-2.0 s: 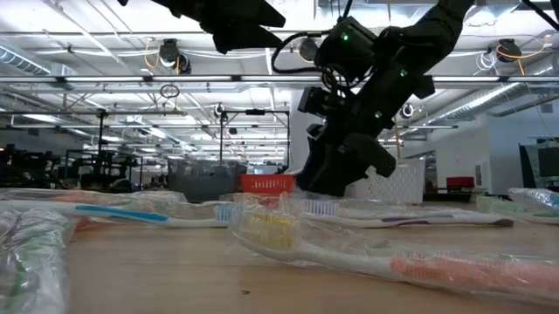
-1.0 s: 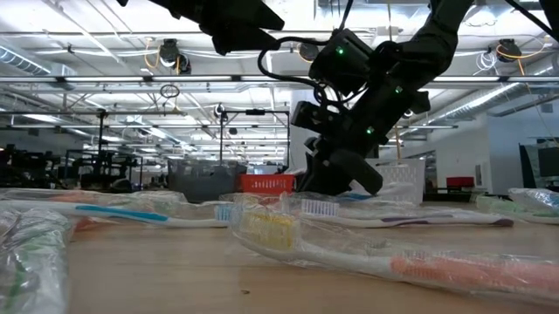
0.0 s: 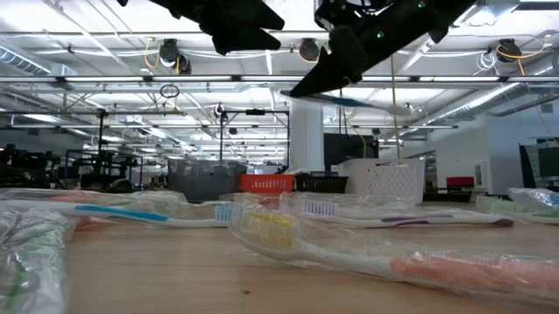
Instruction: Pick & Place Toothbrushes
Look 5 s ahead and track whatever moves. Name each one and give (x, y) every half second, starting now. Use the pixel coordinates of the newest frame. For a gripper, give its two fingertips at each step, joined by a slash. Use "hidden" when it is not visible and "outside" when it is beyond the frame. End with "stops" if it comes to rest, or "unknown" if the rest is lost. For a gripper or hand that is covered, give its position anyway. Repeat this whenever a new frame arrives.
wrapped blue toothbrush: (346, 101) (341, 71) (340, 31) (340, 6) (340, 4) (340, 3) (341, 3) (341, 4) (332, 10) (305, 26) (252, 60)
robot's left gripper: (280, 45)/(283, 26) (280, 45)/(283, 26) (285, 35)/(289, 14) outside outside outside outside outside outside (308, 15)/(308, 15) (254, 60)/(254, 60)
robot's right gripper: (295, 94)/(296, 94) (292, 58)/(292, 59) outside/(288, 0) outside outside outside outside outside outside outside outside

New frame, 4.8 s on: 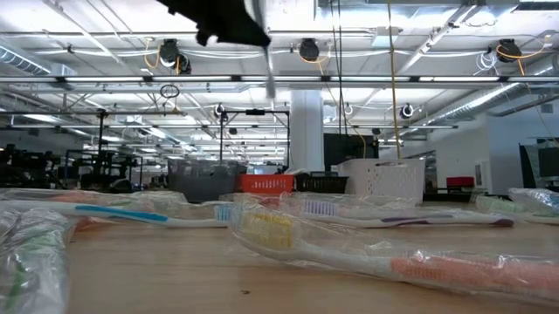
wrapped blue toothbrush: (265, 42) (234, 86) (220, 107) (205, 127) (205, 148) (205, 154) hidden hidden hidden hidden hidden
robot's left gripper: (269, 43)/(269, 42) (239, 86)/(239, 86) (221, 114)/(221, 114) (208, 133)/(209, 133) (205, 153)/(205, 153) (207, 163)/(207, 163) (202, 164)/(204, 164) (198, 164)/(207, 163) (200, 157)/(211, 154) (198, 140)/(203, 135) (158, 149)/(148, 143)

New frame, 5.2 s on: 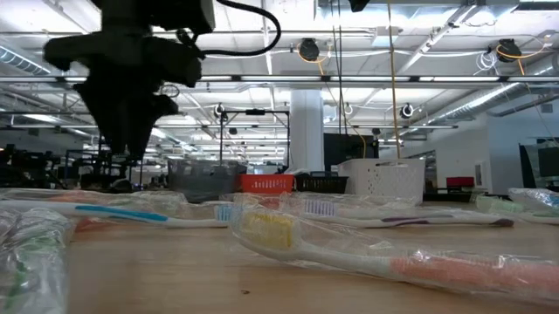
wrapped green toothbrush: (114, 202) (114, 202) (114, 202) (114, 203) (119, 203) (124, 197) (186, 117) (226, 46) (254, 9) (305, 3) (304, 3)
robot's left gripper: (133, 162)/(114, 157) (125, 180)/(100, 181) (111, 204)/(85, 208) (121, 204)/(97, 209) (111, 206)/(110, 206) (106, 205)/(106, 205) (168, 126)/(168, 126) (220, 46)/(220, 46) outside outside outside

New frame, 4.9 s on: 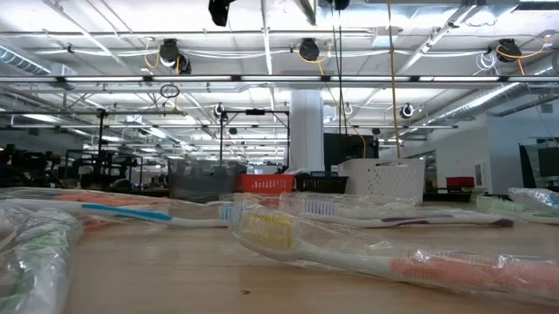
wrapped green toothbrush: (305, 3) (303, 3) (305, 6) (316, 19) (330, 40) (356, 97) (374, 131) hidden hidden hidden hidden
robot's left gripper: outside outside (296, 2)/(297, 1) (292, 21)/(295, 9) (286, 43)/(291, 27) (284, 43)/(287, 27) (283, 44)/(287, 28) (283, 44)/(287, 29) (283, 44)/(287, 29) (281, 49)/(285, 34) (281, 49)/(285, 35)
robot's right gripper: outside outside outside outside (323, 32)/(324, 32) (352, 82)/(352, 82) (370, 117)/(370, 117) (378, 142)/(378, 142) (377, 144)/(382, 143) (369, 138)/(378, 138) (381, 128)/(385, 134)

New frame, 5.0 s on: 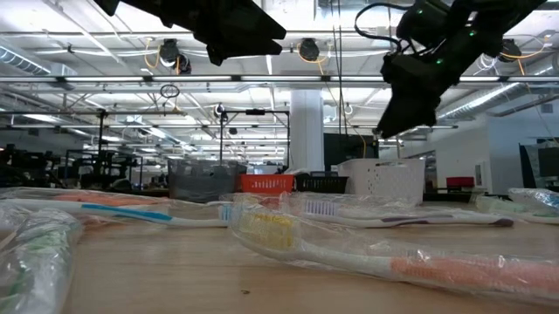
wrapped blue toothbrush: (543, 200) (543, 200) (543, 200) (543, 200) (543, 200) (545, 208) (542, 195) (539, 182) (506, 154) (452, 116) (402, 77)
wrapped green toothbrush: (529, 212) (529, 212) (529, 212) (529, 212) (529, 212) (524, 212) (520, 199) (515, 187) (513, 190) (512, 203) (512, 211)
robot's left gripper: (281, 49)/(285, 35) (281, 49)/(285, 35) (281, 49)/(285, 35) (282, 48)/(285, 34) (282, 48)/(285, 34) (282, 48)/(285, 34) (282, 48)/(285, 34) (282, 48)/(285, 34) (282, 48)/(285, 34) (282, 47)/(286, 33) (287, 35)/(291, 18)
robot's right gripper: (381, 128)/(385, 134) (423, 136)/(428, 145) (474, 155)/(483, 165) (515, 174)/(525, 182) (533, 183)/(546, 190) (515, 202)/(528, 211) (516, 200)/(517, 201) (498, 173)/(498, 174) (492, 172)/(494, 176) (424, 98)/(424, 99) (382, 33)/(381, 34)

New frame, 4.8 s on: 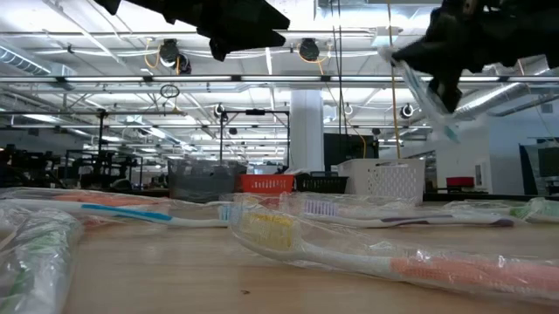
wrapped blue toothbrush: (420, 92) (375, 53) (337, 27) (309, 21) (291, 17) (292, 16) (281, 23) (252, 35) (229, 64) (215, 98) (213, 125)
robot's left gripper: (285, 40)/(289, 25) (290, 24)/(294, 5) (291, 17)/outside (292, 20)/(298, 0) (296, 14)/outside (299, 3)/(299, 1) (291, 15)/(291, 14) (254, 30)/(254, 29) (235, 67)/(235, 67) (218, 94)/(218, 94) (215, 133)/(215, 133)
robot's right gripper: (393, 58)/(393, 59) (366, 20)/(366, 20) outside outside outside outside outside outside outside outside outside/(297, 4)

